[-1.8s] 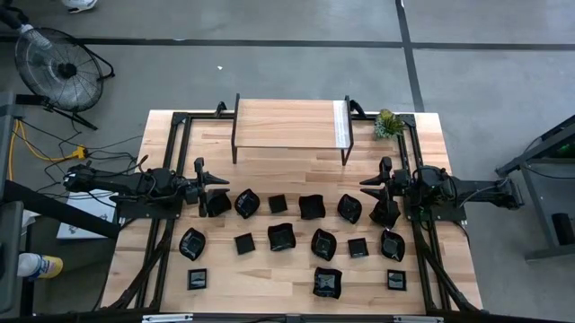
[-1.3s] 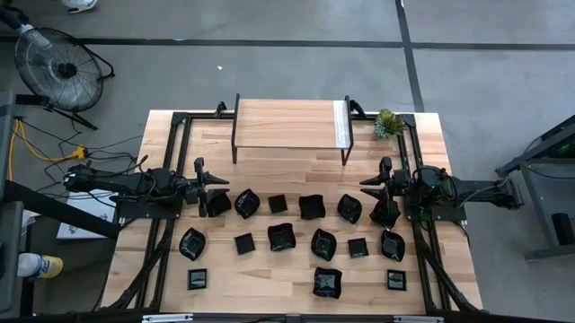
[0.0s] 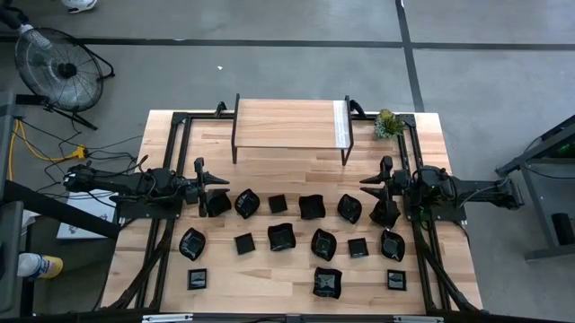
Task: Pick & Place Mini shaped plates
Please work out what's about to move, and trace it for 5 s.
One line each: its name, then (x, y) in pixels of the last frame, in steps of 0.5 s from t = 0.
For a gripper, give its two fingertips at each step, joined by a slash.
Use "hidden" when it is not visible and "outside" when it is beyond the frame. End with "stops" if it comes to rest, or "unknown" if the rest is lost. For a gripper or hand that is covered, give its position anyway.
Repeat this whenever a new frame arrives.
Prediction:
robot's right gripper: (360, 187)/(359, 182) (364, 177)/(364, 172) (370, 155)/(372, 151) (358, 163)/(361, 159) (386, 187)/(390, 183) (394, 205)/(398, 202) (393, 206)/(397, 203) (369, 219)/(373, 217) (372, 232)/(376, 228) stops

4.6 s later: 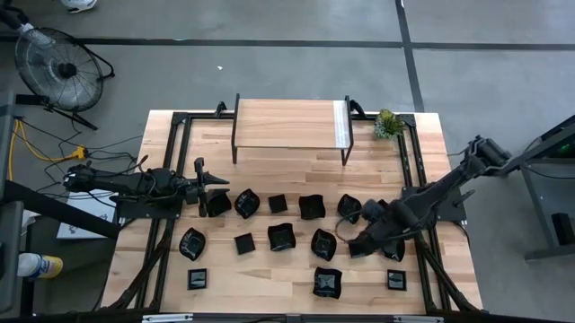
black square dish: (385, 214) (385, 214) (385, 214) (385, 214) (385, 214) (385, 214) (388, 214) (392, 211) (389, 201) (374, 177) (353, 149)
robot's right gripper: (371, 230)/(375, 226) (371, 231)/(375, 227) (375, 226)/(383, 219) (375, 227)/(383, 219) (376, 225)/(381, 219) (378, 224)/(380, 221) (381, 224)/(381, 223) (385, 223)/(385, 223) (379, 215)/(379, 215) (361, 199)/(361, 199) (336, 169)/(336, 169)

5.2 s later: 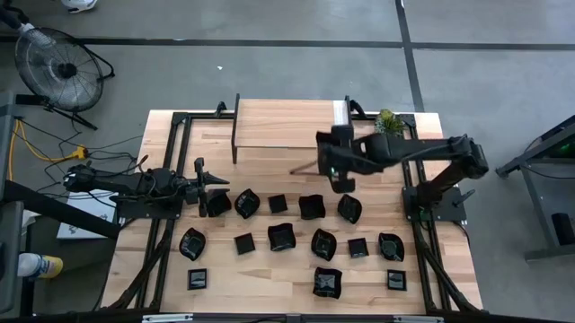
black square dish: (344, 137) hidden hidden hidden hidden hidden hidden hidden (334, 113) stops
robot's right gripper: (331, 154)/(331, 154) (327, 123)/(327, 123) (329, 117)/(329, 117) (334, 119)/(334, 119) (334, 123)/(334, 123) (335, 125)/(335, 123) (336, 130)/(336, 123) (344, 132)/(346, 122) (347, 153)/(348, 144) (361, 183)/(364, 174) (359, 198)/(365, 192)

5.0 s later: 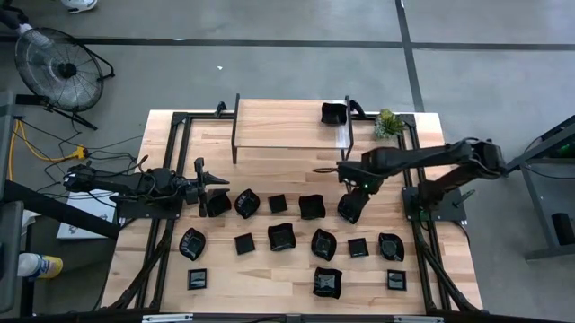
black curved dish: (349, 208) (349, 208) (349, 208) (349, 208) (349, 208) (349, 208) (349, 208) (350, 211) (348, 214) (341, 209) (323, 177)
robot's right gripper: (359, 198)/(365, 192) (359, 204)/(365, 200) (355, 205)/(362, 201) (357, 207)/(364, 203) (356, 211)/(363, 207) (357, 212)/(364, 210) (355, 211)/(362, 208) (356, 211)/(360, 210) (357, 211)/(357, 210) (350, 201)/(350, 201) (333, 167)/(333, 167)

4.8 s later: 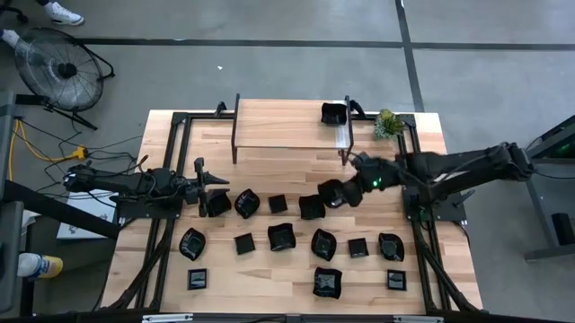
black curved dish: (332, 194) (310, 153) (302, 141) (294, 129) (291, 122) (294, 123) (296, 122) (295, 124) (294, 128) stops
robot's right gripper: (340, 184)/(340, 184) (318, 143)/(318, 143) (299, 131)/(299, 131) (296, 123)/(296, 123) (303, 119)/(303, 119) (306, 119)/(306, 119) (306, 119)/(307, 118) (306, 118)/(307, 118) (305, 120)/(306, 120) (300, 116)/(304, 114) (300, 151)/(301, 149)

